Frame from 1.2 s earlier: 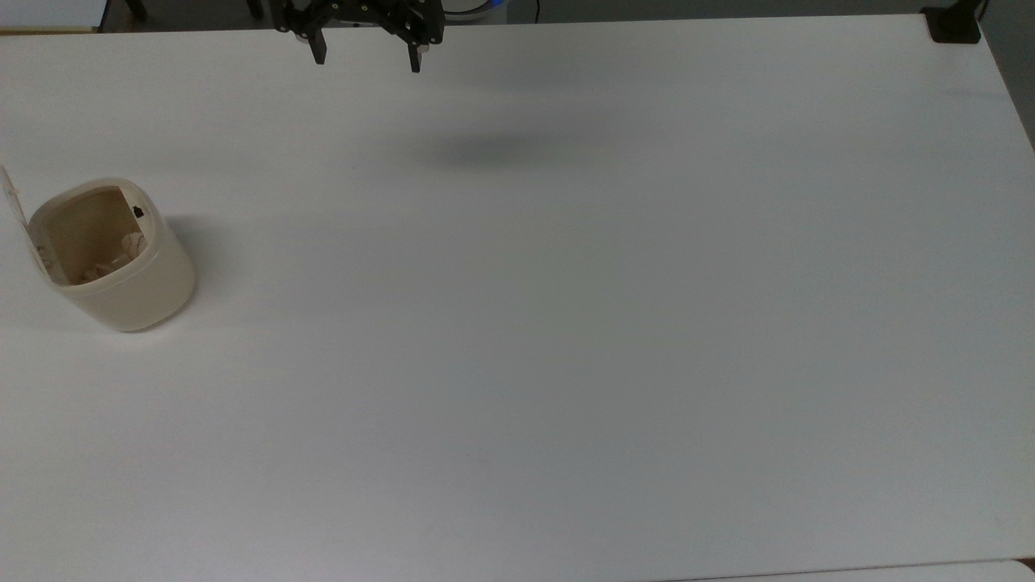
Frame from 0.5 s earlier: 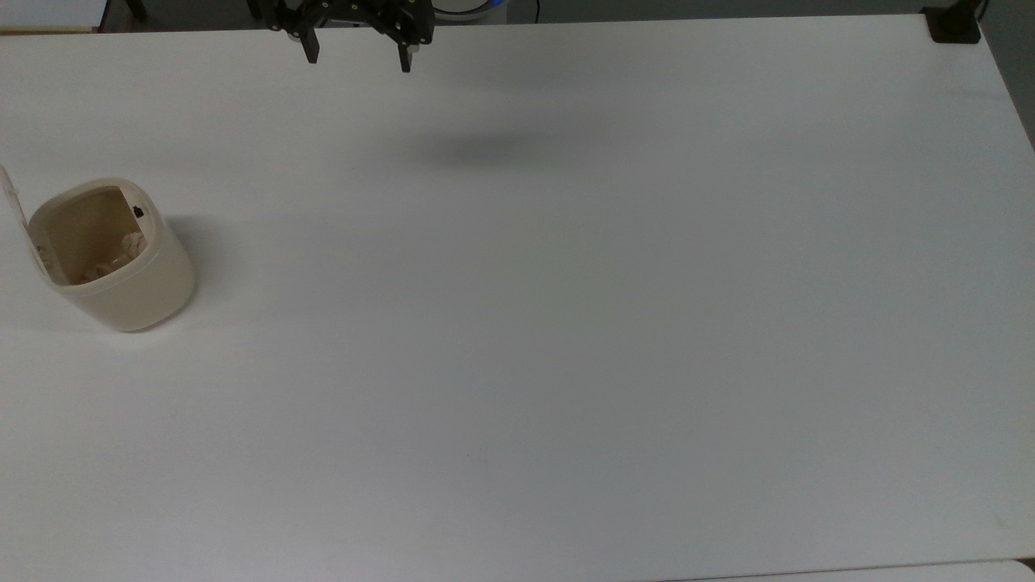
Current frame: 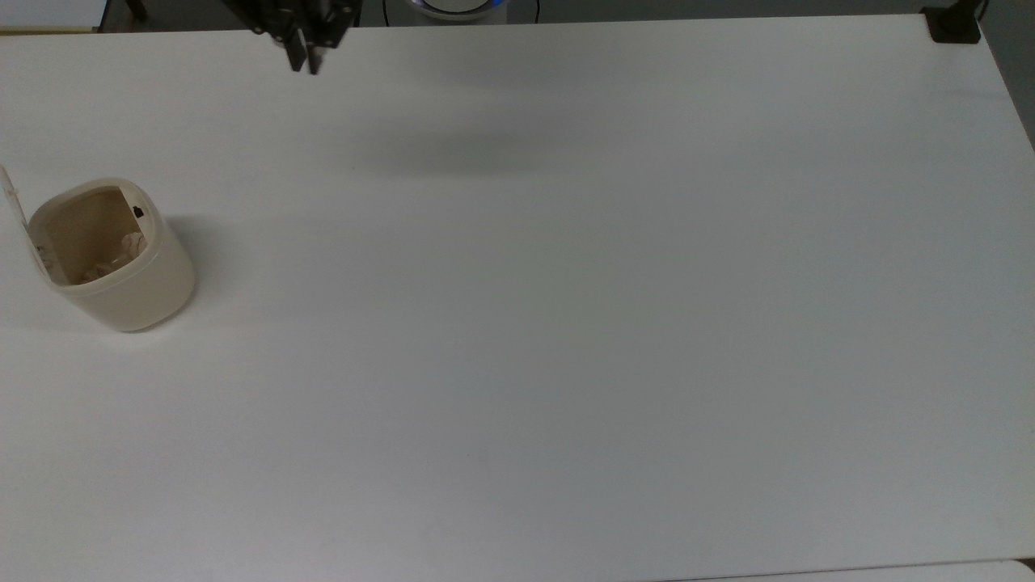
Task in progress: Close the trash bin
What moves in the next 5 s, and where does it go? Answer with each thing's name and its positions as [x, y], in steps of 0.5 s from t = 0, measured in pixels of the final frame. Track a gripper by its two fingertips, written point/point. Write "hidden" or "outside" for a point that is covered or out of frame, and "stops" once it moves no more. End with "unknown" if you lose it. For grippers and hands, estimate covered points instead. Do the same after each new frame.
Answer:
gripper: [295, 68]/[312, 71] [110, 106]/[111, 106] outside outside [35, 197]/[35, 198] [86, 211]/[87, 212] [87, 213]/[88, 213] [85, 213]/[85, 214] [97, 221]/[98, 221] stops

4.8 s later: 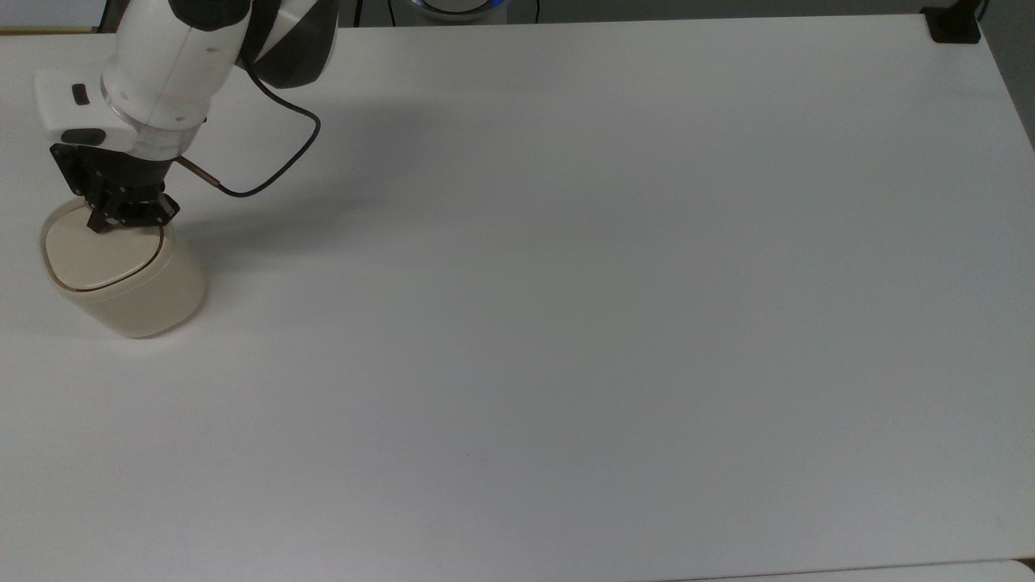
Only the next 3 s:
gripper: [100, 224]/[100, 225] [100, 223]/[101, 223] [92, 211]/[93, 212] [184, 147]/[222, 174] [331, 69]/[414, 89] [337, 54]/[424, 64] [333, 52]/[421, 63]

